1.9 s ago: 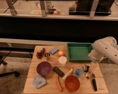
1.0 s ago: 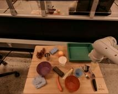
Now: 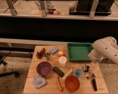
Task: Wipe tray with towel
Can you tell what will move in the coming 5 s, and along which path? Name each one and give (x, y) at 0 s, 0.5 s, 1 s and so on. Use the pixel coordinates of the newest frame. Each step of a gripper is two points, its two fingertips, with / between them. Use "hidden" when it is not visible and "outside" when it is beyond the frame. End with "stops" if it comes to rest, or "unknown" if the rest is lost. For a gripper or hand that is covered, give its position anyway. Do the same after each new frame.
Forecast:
robot's right gripper: (92, 69)/(89, 56) (92, 69)/(89, 56) (92, 69)/(89, 56) (92, 69)/(89, 56) (91, 71)/(87, 58) (90, 74)/(84, 60) (86, 78)/(80, 64) (81, 81)/(73, 67) (77, 85)/(68, 70) (74, 89)/(64, 75) (70, 91)/(59, 78)

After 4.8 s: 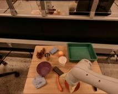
robot's right gripper: (71, 90)/(61, 77) (67, 92)/(56, 79) outside/(49, 83) outside/(44, 85) outside/(41, 83) (50, 92)/(40, 81) (48, 92)/(38, 81) (46, 92)/(36, 81) (44, 91)/(34, 81) (43, 91)/(34, 81) (42, 89)/(34, 82)

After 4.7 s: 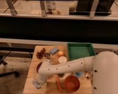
light blue towel: (39, 82) (39, 82) (39, 82) (39, 82) (40, 81) (42, 78) (44, 74) (47, 69) (49, 64) (50, 59) (51, 55)
robot's right gripper: (43, 91)/(34, 80) (41, 88)/(36, 83) (39, 85)/(39, 84) (39, 85)/(39, 84) (40, 83)/(40, 82) (42, 81)/(41, 80) (45, 76)/(44, 76) (48, 71)/(47, 71) (49, 66)/(49, 65) (50, 61)/(50, 60) (50, 56)/(50, 55)

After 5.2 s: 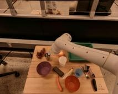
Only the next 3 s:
light blue towel: (51, 53) (56, 49) (62, 47) (64, 47) (67, 48) (69, 49) (72, 50)
robot's right gripper: (51, 53)/(51, 53) (56, 49)/(55, 48) (61, 47)/(61, 46) (63, 47)/(63, 47) (66, 47)/(66, 46) (70, 48)/(70, 48) (71, 51)/(71, 50)

